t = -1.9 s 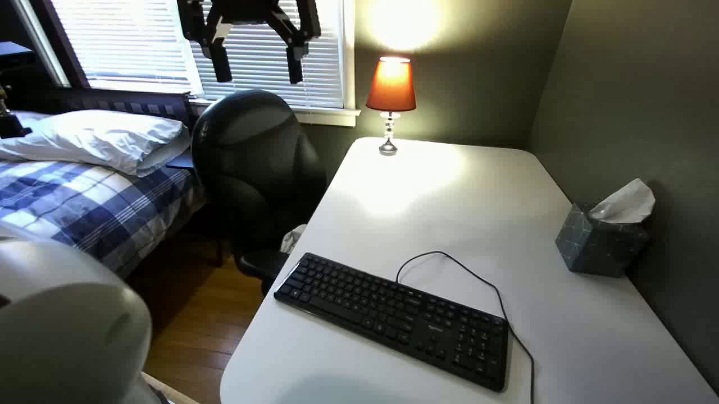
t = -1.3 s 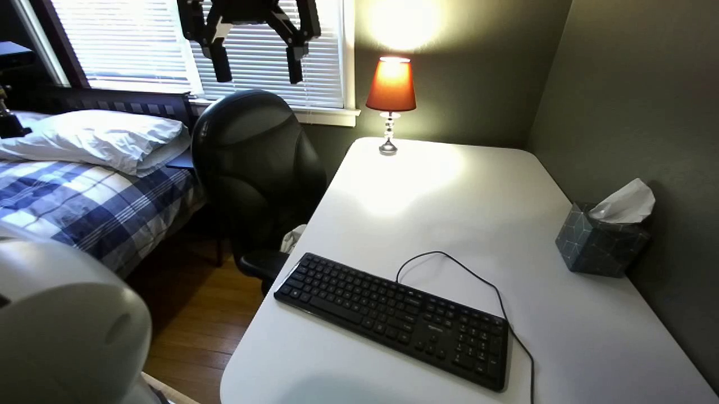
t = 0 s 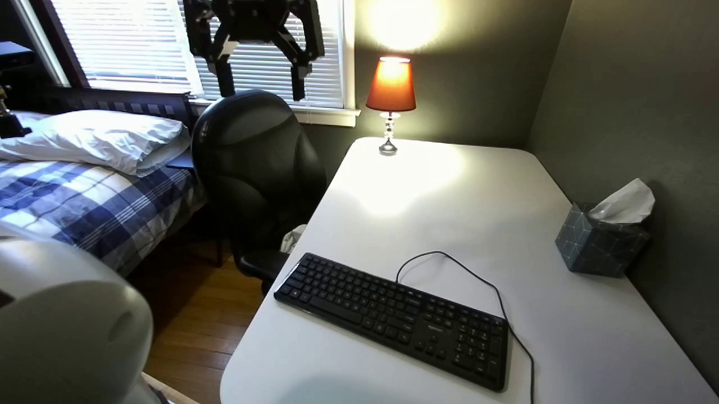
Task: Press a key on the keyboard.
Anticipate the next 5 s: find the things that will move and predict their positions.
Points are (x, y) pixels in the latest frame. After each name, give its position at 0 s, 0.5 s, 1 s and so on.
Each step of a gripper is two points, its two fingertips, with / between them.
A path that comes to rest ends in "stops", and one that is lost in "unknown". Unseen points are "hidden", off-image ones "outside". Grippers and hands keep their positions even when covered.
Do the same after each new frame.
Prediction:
gripper: (302, 105)/(237, 102) (303, 171)/(242, 165) (302, 214)/(248, 205) (318, 234)/(270, 222) (323, 243)/(278, 231) (323, 249)/(279, 236) (315, 259)/(293, 250) (313, 265)/(312, 265) (317, 273)/(317, 273) (319, 277)/(318, 277) (320, 282)/(320, 282)

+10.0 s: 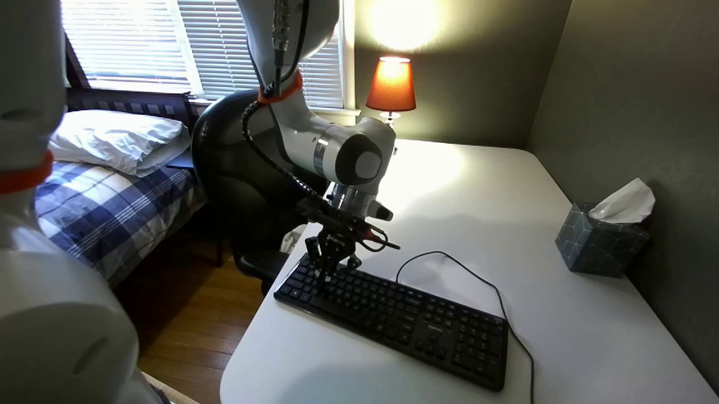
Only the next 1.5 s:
gripper: (321, 289)/(320, 289) (321, 289)/(321, 288) (330, 280)/(314, 271) (340, 263)/(304, 248)

